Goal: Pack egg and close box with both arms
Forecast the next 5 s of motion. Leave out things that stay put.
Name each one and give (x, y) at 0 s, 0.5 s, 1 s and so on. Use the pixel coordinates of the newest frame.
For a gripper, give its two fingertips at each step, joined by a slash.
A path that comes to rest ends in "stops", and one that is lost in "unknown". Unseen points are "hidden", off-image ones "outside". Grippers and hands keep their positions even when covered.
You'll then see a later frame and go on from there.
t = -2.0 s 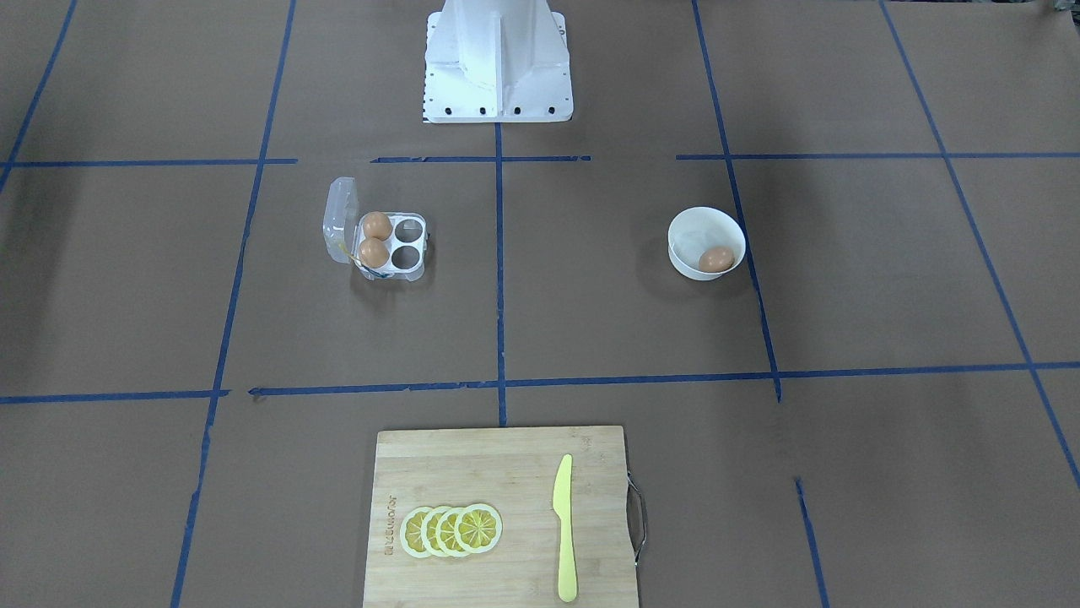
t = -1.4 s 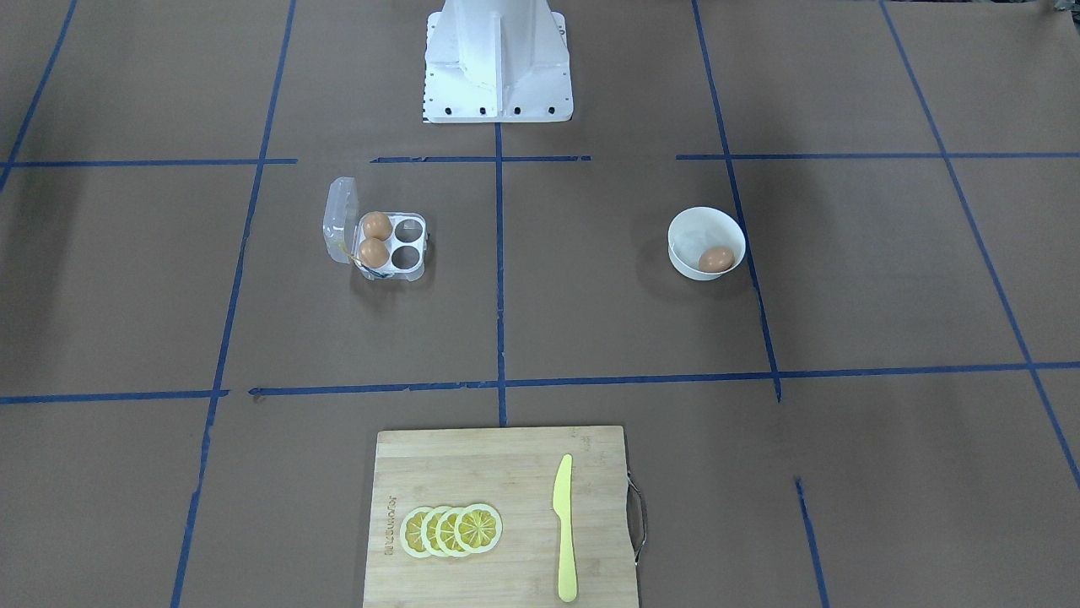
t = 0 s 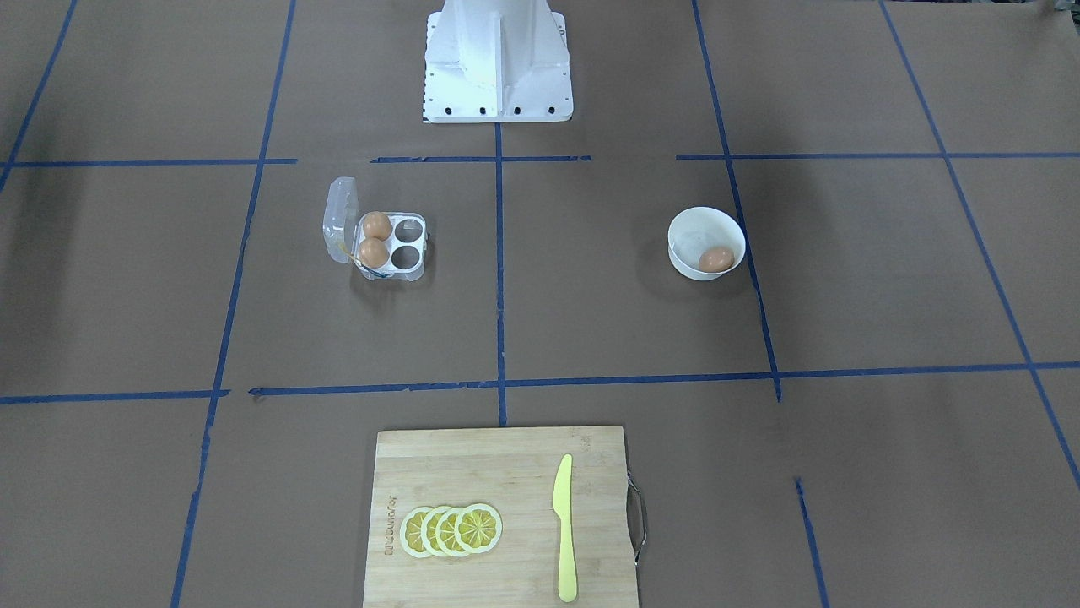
robot's left gripper: outside outside outside outside/(1069, 219) (968, 257)/(906, 224) (825, 246)/(770, 212) (764, 248)/(719, 220) (739, 259)/(696, 232) (737, 261)/(695, 234) (729, 257)/(689, 229) (728, 258)/(691, 232)

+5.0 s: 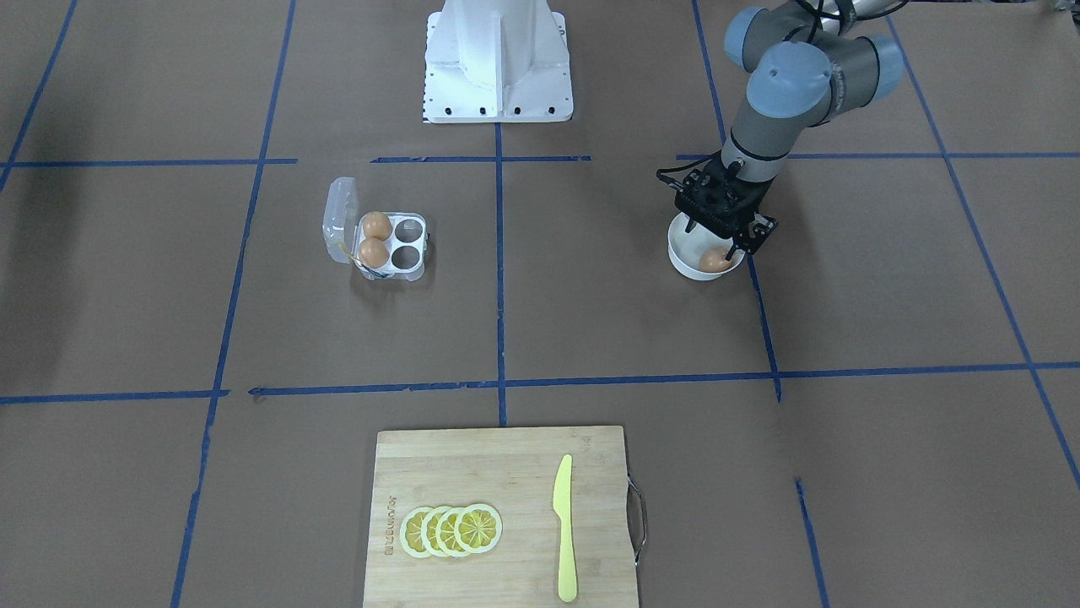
brown egg: (715, 258) (713, 258) (711, 258) (709, 258) (709, 258) (705, 256) (701, 242) (699, 230) (607, 233) (506, 236) (453, 237)
robot's left gripper: (728, 258)/(691, 232) (727, 260)/(691, 234) (726, 265)/(690, 240) (725, 267)/(691, 242) (724, 267)/(692, 245) (719, 263)/(697, 248) (717, 255)/(694, 238) (707, 234)/(682, 218) (636, 237)/(608, 224) (524, 238)/(496, 230) (446, 237)/(416, 229)
robot's right gripper: outside outside outside outside outside outside outside outside outside outside (22, 243)/outside

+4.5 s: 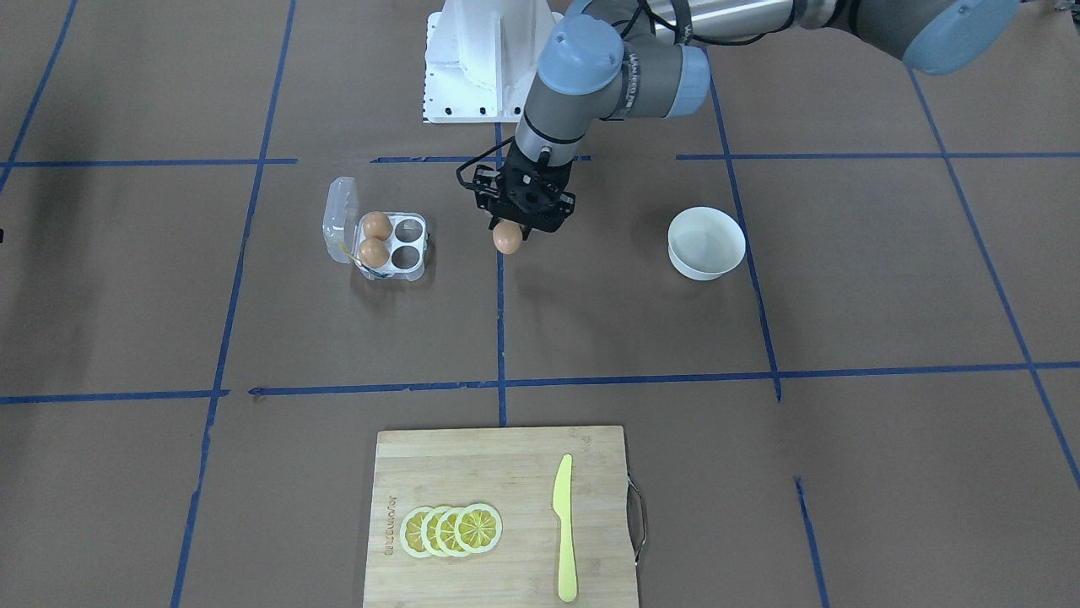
brown egg: (506, 236) (453, 237) (405, 238) (403, 235) (402, 237) (403, 257) stops
robot's left gripper: (524, 238)/(496, 230) (446, 237)/(416, 229) (421, 238)/(390, 231) (417, 233)/(387, 225) (418, 234)/(385, 225) (428, 234)/(373, 218) (475, 242)/(420, 228) (620, 286)/(563, 269) (792, 335)/(726, 310) (896, 346)/(825, 318) (1068, 312)/(991, 288)
robot's right gripper: outside (22, 243)/outside (24, 243)/outside (24, 242)/outside (25, 242)/outside (26, 242)/outside (74, 252)/(18, 272) (230, 254)/(176, 267) (421, 216)/(368, 227) (448, 179)/(389, 190) (294, 208)/(232, 219)

